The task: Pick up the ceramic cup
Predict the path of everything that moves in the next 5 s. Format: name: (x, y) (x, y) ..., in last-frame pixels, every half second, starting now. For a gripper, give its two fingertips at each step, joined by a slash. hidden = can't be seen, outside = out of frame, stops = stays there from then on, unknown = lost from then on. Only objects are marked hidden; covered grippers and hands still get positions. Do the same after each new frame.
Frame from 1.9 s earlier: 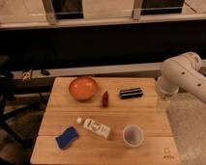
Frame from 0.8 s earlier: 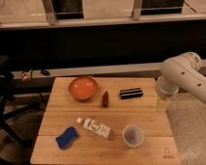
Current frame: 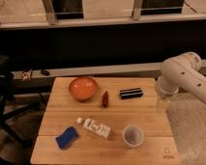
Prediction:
robot's right gripper: (159, 120)/(153, 96) (159, 120)/(153, 96) (159, 120)/(153, 96) (159, 120)/(153, 96) (159, 120)/(153, 96) (159, 120)/(153, 96) (156, 126)/(148, 101) (154, 130)/(143, 106) (151, 135)/(139, 110) (150, 140)/(135, 115) (145, 145)/(128, 120)

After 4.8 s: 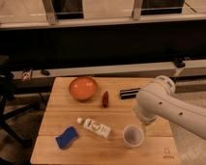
robot's right gripper: (148, 143)/(132, 118) (144, 148)/(127, 124) (142, 152)/(124, 129) (143, 155)/(124, 132) (144, 156)/(125, 134) (145, 158)/(126, 136) stops

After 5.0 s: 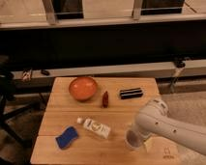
white ceramic cup: (135, 139) (135, 139) (136, 137) (137, 135) (137, 137) (138, 140) (138, 142) (137, 143) (137, 144) (139, 141) (139, 142)
robot's right gripper: (146, 158)/(126, 136) (145, 158)/(126, 136) (146, 157)/(127, 135) (149, 154)/(130, 132) (150, 153)/(131, 132) (151, 159)/(130, 137) (150, 162)/(128, 140) (150, 163)/(128, 140) (150, 162)/(129, 139) (150, 161)/(130, 138) (152, 161)/(132, 138)

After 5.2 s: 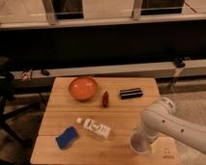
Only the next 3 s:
robot's right gripper: (152, 162)/(131, 139) (152, 163)/(130, 141) (152, 163)/(130, 141) outside/(130, 142) outside/(130, 142) outside/(132, 141) outside/(134, 140)

